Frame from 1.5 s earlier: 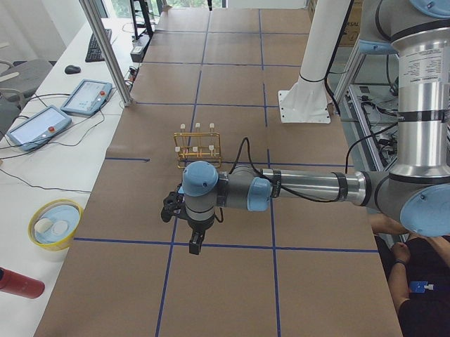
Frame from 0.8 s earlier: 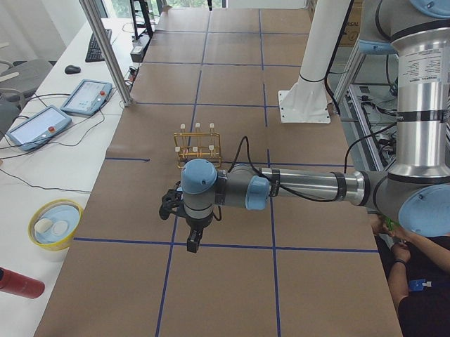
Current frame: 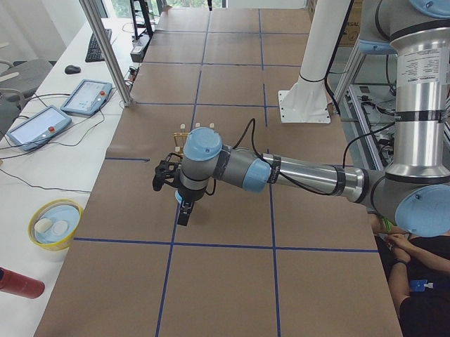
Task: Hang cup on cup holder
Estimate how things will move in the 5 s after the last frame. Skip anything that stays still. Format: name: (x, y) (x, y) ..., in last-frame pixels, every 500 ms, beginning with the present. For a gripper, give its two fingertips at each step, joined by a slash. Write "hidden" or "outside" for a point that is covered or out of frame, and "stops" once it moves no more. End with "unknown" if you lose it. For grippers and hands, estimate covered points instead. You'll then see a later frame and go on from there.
robot's left gripper: (183, 223)/(190, 199) (180, 209)/(185, 188) (190, 192)/(192, 173) (202, 192)/(200, 174) (204, 199)/(199, 181) (201, 199)/(197, 182) (197, 203)/(192, 185) (192, 203)/(187, 186) (190, 206)/(185, 189) (191, 206)/(186, 190) (192, 211)/(186, 194)

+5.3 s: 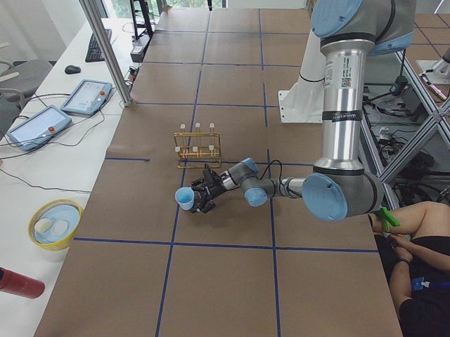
light blue cup: (185, 198) (185, 199) (184, 199) (178, 193) (169, 187) (168, 169) (173, 154) (182, 143) (190, 136) (197, 136) (205, 135)
robot's left gripper: (191, 212)/(186, 195) (188, 211)/(182, 194) (185, 211)/(179, 194) (182, 213)/(177, 198) (168, 201)/(165, 187) (162, 182)/(161, 166) (170, 160)/(169, 142) (178, 143)/(173, 126) (192, 135)/(185, 124) (198, 133)/(190, 130) (202, 131)/(194, 135)

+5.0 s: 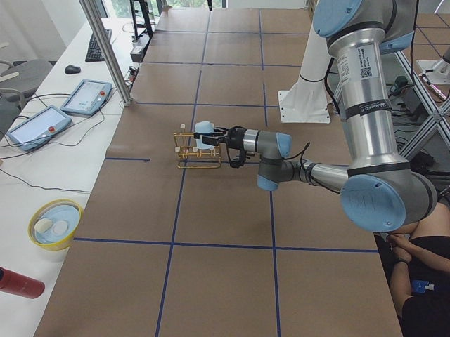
light blue cup: (205, 135) (210, 134) (211, 134) (211, 134) (210, 135) (210, 137) (209, 138) (208, 139) (210, 150) (211, 156) (211, 156)
robot's left gripper: (202, 131)/(194, 135) (207, 131)/(201, 139) (207, 133)/(203, 143) (206, 129)/(202, 140) (206, 130)/(202, 141) (205, 132)/(202, 143) (204, 134)/(201, 145) (204, 135)/(201, 145) (205, 134)/(201, 148) (202, 127)/(196, 140) (192, 125)/(183, 130)

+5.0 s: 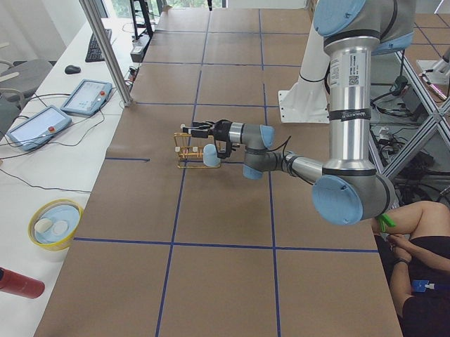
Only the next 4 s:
robot's left gripper: (192, 125)/(183, 130) (187, 138)/(175, 128) (176, 159)/(166, 138) (169, 186)/(162, 162) (171, 216)/(170, 191) (180, 243)/(186, 219) (192, 252)/(200, 226) (199, 251)/(207, 225) (198, 253)/(205, 226)

